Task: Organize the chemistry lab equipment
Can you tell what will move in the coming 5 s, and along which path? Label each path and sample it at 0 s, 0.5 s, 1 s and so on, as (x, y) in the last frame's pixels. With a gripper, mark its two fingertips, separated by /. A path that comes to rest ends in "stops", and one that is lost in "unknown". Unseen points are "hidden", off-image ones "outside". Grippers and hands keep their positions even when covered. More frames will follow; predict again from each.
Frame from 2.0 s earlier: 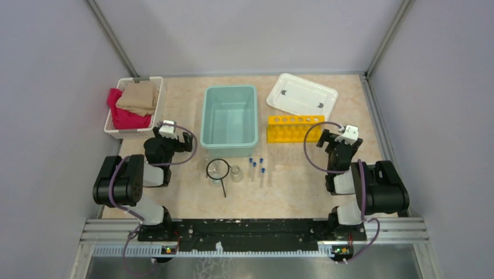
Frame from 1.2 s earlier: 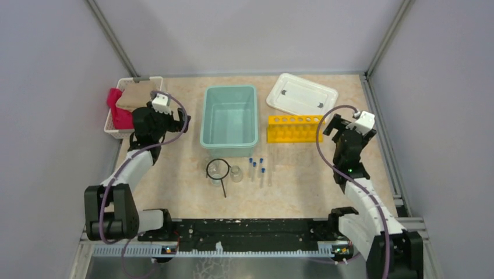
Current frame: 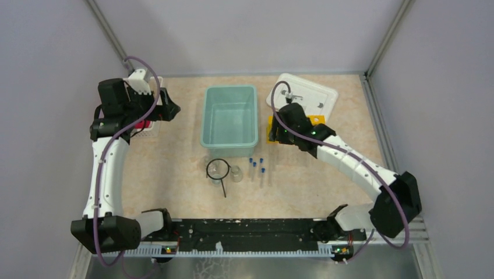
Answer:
clear glass test tube: (270, 167) (270, 167) (270, 167) (270, 167) (269, 166) (267, 156) (239, 131) (220, 126) (214, 130) stops
robot's left gripper: (159, 106)/(179, 108) (161, 109)/(180, 110) (160, 109)/(180, 110) (161, 108)/(181, 110) (162, 105)/(181, 108) (170, 106)/(187, 111) (205, 118)/(216, 129) (216, 132)/(223, 142) (220, 139)/(221, 142) stops
robot's right gripper: (271, 134)/(284, 136) (264, 148)/(273, 149) (265, 150)/(272, 151) (267, 153)/(273, 153) (268, 154)/(270, 154) (270, 138)/(272, 138) (240, 108)/(242, 108) (216, 110)/(218, 110) (211, 111)/(219, 110) (208, 114)/(220, 113) (214, 116)/(218, 116)

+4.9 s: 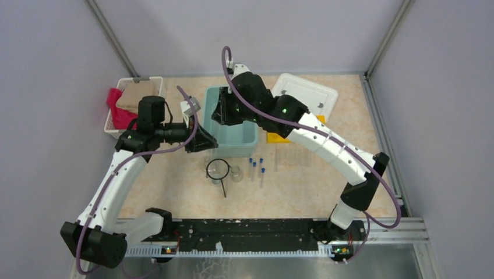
clear glass test tube: (215, 132) hidden hidden hidden hidden hidden hidden hidden hidden hidden (289, 127)
robot's left gripper: (217, 142)/(218, 144) (208, 124)/(220, 134) (202, 124)/(216, 132) (199, 122)/(214, 130) (198, 122)/(213, 129) (197, 121)/(212, 129) (196, 119)/(211, 127) (194, 118)/(210, 127) (193, 116)/(210, 125) (191, 112)/(208, 122) (190, 111)/(207, 120)
robot's right gripper: (214, 117)/(217, 116) (264, 99)/(268, 99) (295, 93)/(298, 94) (291, 92)/(294, 93) (288, 97)/(291, 98) (286, 103)/(290, 103) (285, 110)/(288, 111) (282, 112)/(288, 113) (280, 114)/(293, 115) (271, 143)/(279, 144) (266, 160)/(272, 160)

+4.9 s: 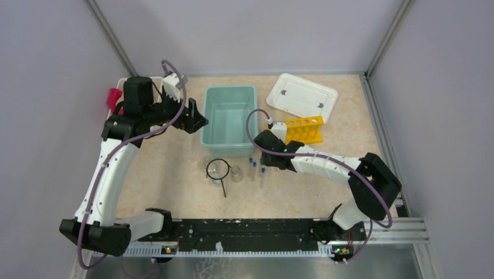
clear glass test tube: hidden hidden hidden hidden hidden (232, 141) (221, 144) (214, 145) (212, 145) (213, 132) (218, 122)
robot's left gripper: (190, 111)/(207, 120) (190, 111)/(207, 120) (190, 111)/(207, 120) (190, 109)/(207, 119) (193, 111)/(208, 125) (193, 112)/(203, 139) (204, 123)/(205, 146) (209, 131)/(206, 145) (211, 136)/(209, 140) (210, 131)/(210, 133) (216, 118)/(217, 121)
robot's right gripper: (265, 158)/(272, 159) (271, 160)/(276, 160) (273, 160)/(280, 161) (273, 160)/(275, 160) (266, 153)/(267, 153) (242, 141)/(243, 141) (217, 143)/(217, 143) (212, 145)/(212, 145) (208, 144)/(209, 144) (208, 135)/(218, 132) (230, 101)/(244, 97)

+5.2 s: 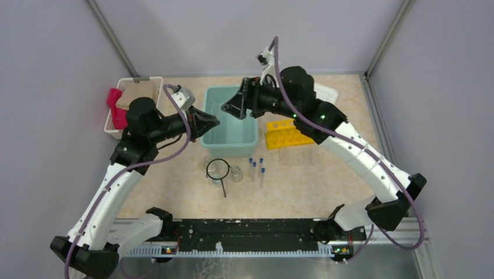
robot's left gripper: (218, 119)/(219, 121) (220, 122)/(222, 124) (220, 123)/(222, 125) (216, 117)/(227, 131) (212, 111)/(226, 123) (189, 108)/(205, 112) (183, 107)/(199, 110) stops
robot's right gripper: (222, 107)/(236, 103) (214, 111)/(222, 109) (215, 111)/(219, 110) (225, 114)/(225, 114) (289, 121)/(290, 121) (306, 124)/(306, 124) (305, 121)/(306, 121) (305, 122)/(306, 122) (305, 122)/(306, 122) (304, 125)/(305, 125) (300, 126)/(306, 127)

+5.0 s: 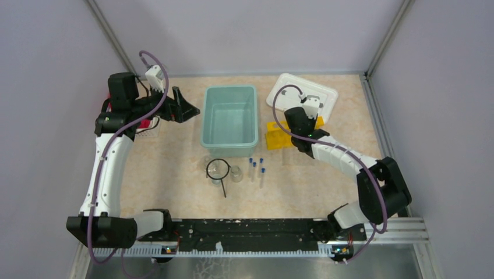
blue-capped tube: (262, 177) (262, 177) (262, 177) (262, 177) (262, 177) (262, 177) (262, 177) (265, 176) (266, 171) (235, 132) (214, 127)
robot's left gripper: (183, 106)/(199, 110) (184, 106)/(199, 110) (183, 104)/(199, 109) (183, 103)/(198, 108) (182, 103)/(198, 108) (182, 105)/(198, 110) (182, 106)/(197, 111) (182, 106)/(197, 111) (186, 107)/(199, 115) (205, 125)/(212, 135) (210, 129)/(215, 137)
robot's right gripper: (300, 126)/(307, 127) (290, 127)/(295, 127) (276, 145)/(276, 145) (274, 139)/(274, 139) (267, 145)/(273, 145) (260, 162)/(263, 162) (263, 170)/(265, 171) (262, 172)/(265, 172) (264, 162)/(266, 162) (233, 122)/(235, 122) (210, 117)/(212, 117)

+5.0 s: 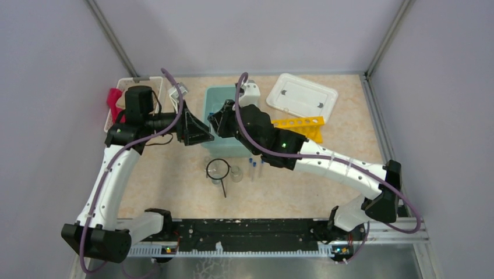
robot's left gripper: (211, 130)/(214, 137) (213, 134)/(213, 134) (210, 132)/(210, 132) (208, 133)/(208, 133) (206, 130)/(210, 138) (201, 124)/(212, 138) (197, 121)/(211, 132) (195, 118)/(210, 129) stops
robot's right gripper: (210, 117)/(212, 117) (208, 116)/(211, 116) (202, 123)/(212, 122) (201, 121)/(209, 119) (205, 121)/(207, 121) (283, 133)/(286, 133) (290, 136)/(292, 137) (285, 137)/(287, 137) (288, 142)/(290, 142) (288, 143)/(290, 144) (285, 146)/(287, 146)

